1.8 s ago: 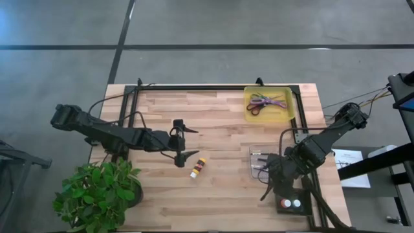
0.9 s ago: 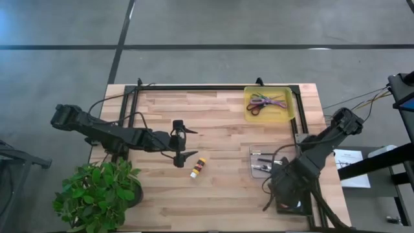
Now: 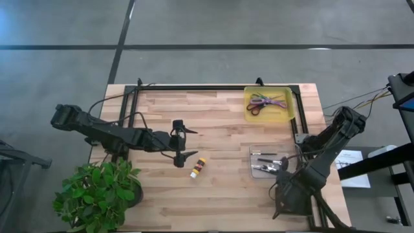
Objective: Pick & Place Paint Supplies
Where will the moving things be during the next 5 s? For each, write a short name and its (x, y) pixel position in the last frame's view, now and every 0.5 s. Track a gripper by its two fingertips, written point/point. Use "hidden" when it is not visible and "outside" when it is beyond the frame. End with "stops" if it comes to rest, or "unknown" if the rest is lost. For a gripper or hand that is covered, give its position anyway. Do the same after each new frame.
robot's left gripper: (198, 133)/(198, 152) (198, 133)/(198, 152) (198, 133)/(198, 152) (198, 133)/(198, 152) (198, 133)/(198, 152) (198, 133)/(198, 152) (195, 144)/(193, 162) (194, 150)/(193, 167) (200, 146)/(193, 159) (203, 153)/(196, 168) (197, 153)/(201, 167)
robot's right gripper: (298, 195)/(300, 190) (296, 195)/(298, 190) (295, 197)/(296, 192) (295, 198)/(297, 193) (294, 200)/(298, 189) (287, 192)/(291, 181) (267, 185)/(268, 172) (260, 183)/(262, 170) (258, 186)/(260, 172) stops

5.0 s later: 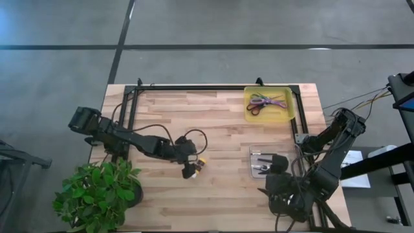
yellow paint bottle with white cap: (198, 168) (198, 168) (197, 161) (202, 164) (208, 167) (219, 167) (224, 167) (224, 168) (224, 167) (224, 167) (228, 176)
robot's left gripper: (197, 153)/(201, 167) (194, 157)/(199, 171) (195, 153)/(194, 165) (198, 162)/(196, 169) (209, 164)/(207, 171) (222, 164)/(220, 171) (227, 164)/(225, 172) (227, 164)/(225, 172) (225, 149)/(223, 157) (215, 134)/(214, 144) (220, 149)/(218, 157)
robot's right gripper: (258, 188)/(259, 174) (258, 188)/(258, 174) (257, 189)/(258, 175) (255, 192)/(256, 178) (240, 192)/(240, 178) (229, 175)/(230, 163) (229, 176)/(230, 164) (229, 173)/(230, 168) (229, 169)/(230, 164) (229, 171)/(230, 165) (234, 180)/(235, 175)

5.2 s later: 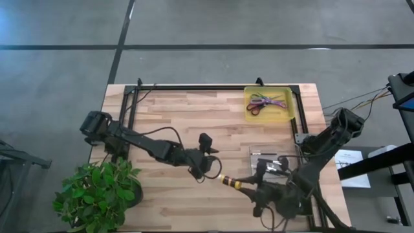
yellow paint bottle with white cap: (230, 182) (227, 184) (223, 181) (221, 179) (221, 179) (222, 179) (222, 178) (217, 172) hidden hidden hidden
robot's left gripper: (219, 151)/(217, 158) (218, 166)/(215, 173) (213, 166)/(211, 174) (213, 172)/(210, 180) (217, 171)/(212, 182) (216, 174)/(213, 181) (216, 174)/(214, 180) (214, 168)/(211, 173) (200, 163)/(197, 169) (192, 170)/(190, 175) (194, 177)/(192, 182)
robot's right gripper: (235, 186)/(236, 181) (235, 189)/(235, 184) (231, 187)/(231, 182) (229, 184)/(229, 178) (229, 184)/(229, 179) (229, 184)/(230, 179) (229, 186)/(230, 173) (231, 195)/(234, 177) (235, 192)/(237, 174) stops

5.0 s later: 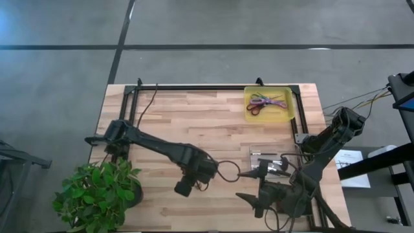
robot's left gripper: (194, 177)/(192, 182) (193, 175)/(191, 180) (192, 170)/(189, 177) (195, 167)/(189, 178) (182, 150)/(178, 162) (187, 140)/(184, 150) (179, 139)/(177, 148) (179, 142)/(177, 151) stops
robot's right gripper: (236, 193)/(237, 175) (236, 193)/(237, 175) (236, 193)/(237, 175) (236, 194)/(237, 176) (236, 198)/(236, 179) (223, 190)/(219, 172) (208, 182)/(202, 165) (199, 184)/(192, 170) (198, 184)/(191, 169) (196, 181)/(192, 172) (194, 180)/(192, 175)

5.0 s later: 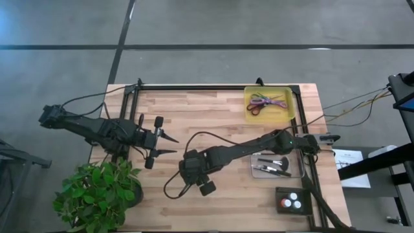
yellow paint bottle with white cap: hidden hidden hidden hidden (247, 203) (258, 205) (271, 201) (279, 195) (282, 194) stops
robot's right gripper: (194, 180)/(192, 175) (201, 181)/(199, 177) (218, 200)/(216, 194) (240, 201)/(238, 195) (249, 200)/(247, 194) (259, 206)/(259, 200) (272, 205)/(272, 199) (279, 197)/(280, 191) (286, 192)/(288, 187) (284, 195)/(286, 190) (284, 197)/(286, 190)

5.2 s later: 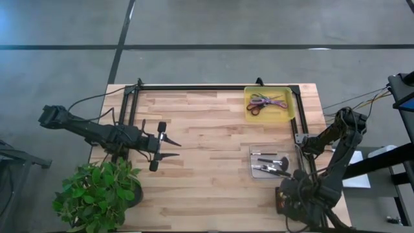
robot's left gripper: (181, 146)/(180, 155) (182, 142)/(181, 150) (185, 132)/(183, 140) (173, 139)/(171, 146) (168, 142)/(166, 149) stops
robot's right gripper: (283, 200)/(286, 190) (271, 188)/(274, 177) (264, 186)/(263, 173) (264, 191)/(262, 178) (263, 197)/(261, 183) (263, 197)/(260, 183) (241, 198)/(236, 185) (237, 180)/(230, 169) (258, 167)/(253, 157) (263, 163)/(259, 153) (264, 162)/(260, 151)

